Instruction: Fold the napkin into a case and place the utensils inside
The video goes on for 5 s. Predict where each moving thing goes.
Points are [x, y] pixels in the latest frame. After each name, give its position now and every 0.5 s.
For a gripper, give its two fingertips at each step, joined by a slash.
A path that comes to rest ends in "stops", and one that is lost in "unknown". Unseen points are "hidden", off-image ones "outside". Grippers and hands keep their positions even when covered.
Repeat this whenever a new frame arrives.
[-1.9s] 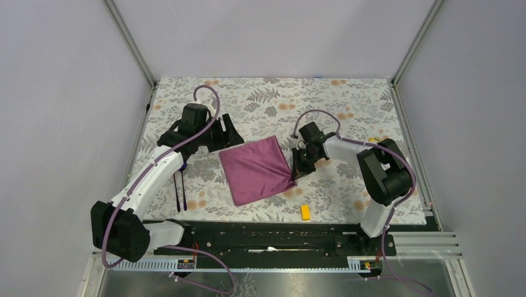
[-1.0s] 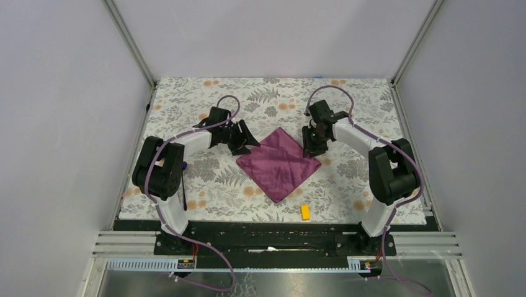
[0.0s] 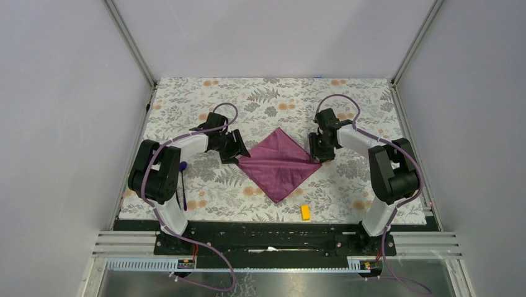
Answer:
magenta cloth napkin: [279, 165] [276, 165] [276, 165] [276, 165] [276, 164] [277, 162] [278, 159] [278, 159] [284, 157] [287, 156] [289, 155]
robot's left gripper: [239, 161]/[250, 156] [229, 149]/[244, 142] [193, 151]/[207, 140] [198, 155]/[211, 143] [203, 161]/[215, 149] [227, 175]/[235, 161] [235, 169]/[240, 158] [237, 159]/[239, 155] [242, 147]/[242, 147] [255, 139]/[255, 139] [262, 135]/[262, 135]
robot's right gripper: [311, 162]/[320, 162] [288, 163]/[307, 157] [264, 203]/[273, 193] [269, 204]/[277, 195] [275, 196]/[275, 196] [274, 189]/[274, 189] [276, 183]/[276, 183] [277, 182]/[277, 182] [283, 179]/[283, 179] [292, 176]/[292, 176] [296, 176]/[296, 176]

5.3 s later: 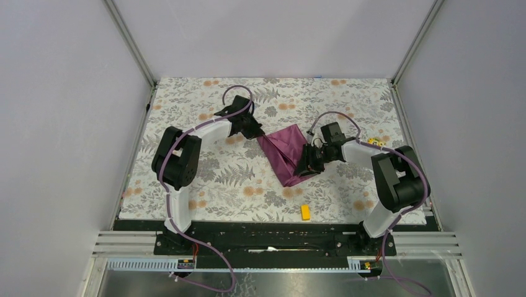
magenta cloth napkin: [290, 154] [290, 154] [290, 154] [290, 154] [292, 154] [294, 153] [296, 153] [298, 153] stops
robot's left gripper: [263, 133]/[263, 133] [263, 132]/[263, 132] [263, 131]/[263, 131] [263, 131]/[263, 131] [265, 129]/[265, 129] [269, 130]/[269, 130] [275, 127]/[275, 127] [278, 130]/[278, 130] [279, 130]/[279, 130] [286, 129]/[286, 129] [287, 130]/[287, 130]
robot's right gripper: [294, 174]/[298, 175] [286, 167]/[290, 167] [288, 175]/[294, 175] [288, 176]/[290, 176] [296, 174]/[296, 174] [302, 173]/[302, 173] [302, 173]/[302, 173] [290, 149]/[302, 150] [291, 136]/[291, 136] stops

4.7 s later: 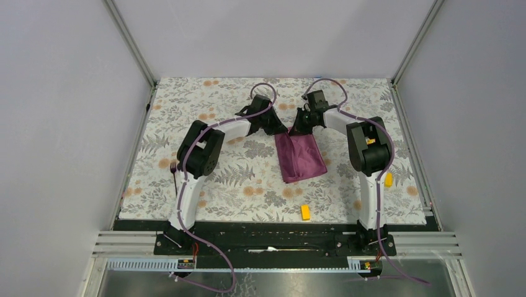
robot's left gripper: [287, 130]/[287, 130] [287, 130]/[287, 130] [286, 129]/[286, 129] [287, 128]/[287, 128] [286, 127]/[286, 127] [287, 123]/[287, 123] [287, 127]/[287, 127] [287, 127]/[287, 127] [287, 126]/[291, 123] [283, 113]/[283, 113] [287, 127]/[287, 127]

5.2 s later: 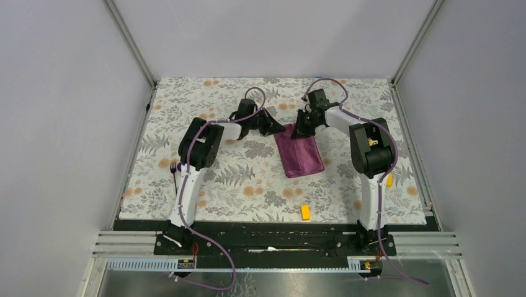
robot's left gripper: [284, 129]/[284, 129] [284, 128]/[284, 128] [284, 128]/[284, 128] [284, 128]/[284, 128] [283, 128]/[283, 127] [279, 125]/[287, 117] [272, 119]/[283, 112] [275, 166]/[290, 166] [307, 171]/[322, 175] [301, 172]/[312, 175] [306, 173]/[306, 173]
robot's right gripper: [292, 138]/[293, 138] [273, 135]/[276, 137] [276, 155]/[279, 157] [283, 171]/[286, 173] [285, 177]/[289, 179] [310, 147]/[322, 154] [317, 159]/[325, 164] [307, 170]/[312, 172] [337, 155]/[352, 167] [337, 158]/[352, 170] [328, 156]/[343, 168]

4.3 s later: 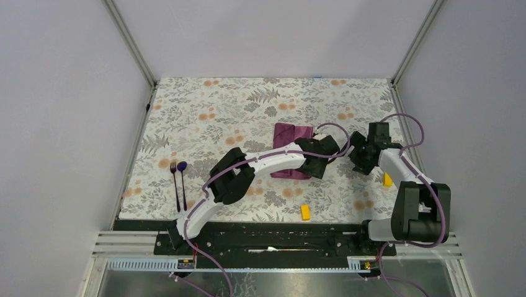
robot's left gripper: [303, 171]/[316, 175] [304, 173]/[308, 174] [301, 175]/[301, 175] [304, 171]/[304, 171] [304, 173]/[304, 173] [307, 173]/[308, 173] [291, 153]/[298, 151] [287, 144]/[287, 144] stops
robot's right gripper: [338, 156]/[353, 168] [334, 158]/[349, 170] [317, 151]/[327, 164] [305, 146]/[311, 158] [307, 141]/[311, 149] [310, 145]/[310, 145] [311, 144]/[311, 144] [308, 140]/[308, 140] [289, 137]/[289, 137] [288, 145]/[288, 145] [286, 143]/[286, 143]

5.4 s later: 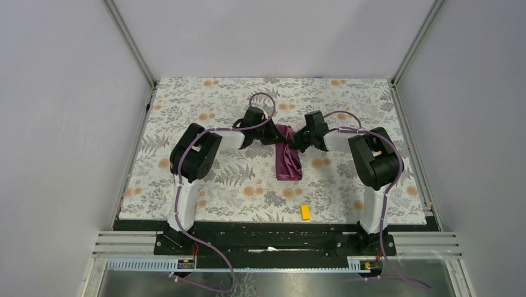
robot's left gripper: [284, 140]/[285, 140] [271, 139]/[288, 134] [279, 151]/[292, 148] [281, 149]/[285, 149] [281, 150]/[283, 149] [281, 150]/[283, 149] [281, 150]/[283, 149] [272, 154]/[282, 152] [272, 127]/[278, 126] [277, 132]/[283, 133] [275, 131]/[279, 132]
robot's right gripper: [286, 143]/[286, 143] [284, 141]/[284, 141] [284, 141]/[284, 141] [283, 141]/[284, 141] [285, 128]/[294, 134] [290, 129]/[297, 135] [288, 129]/[292, 132] [287, 125]/[287, 125] stops

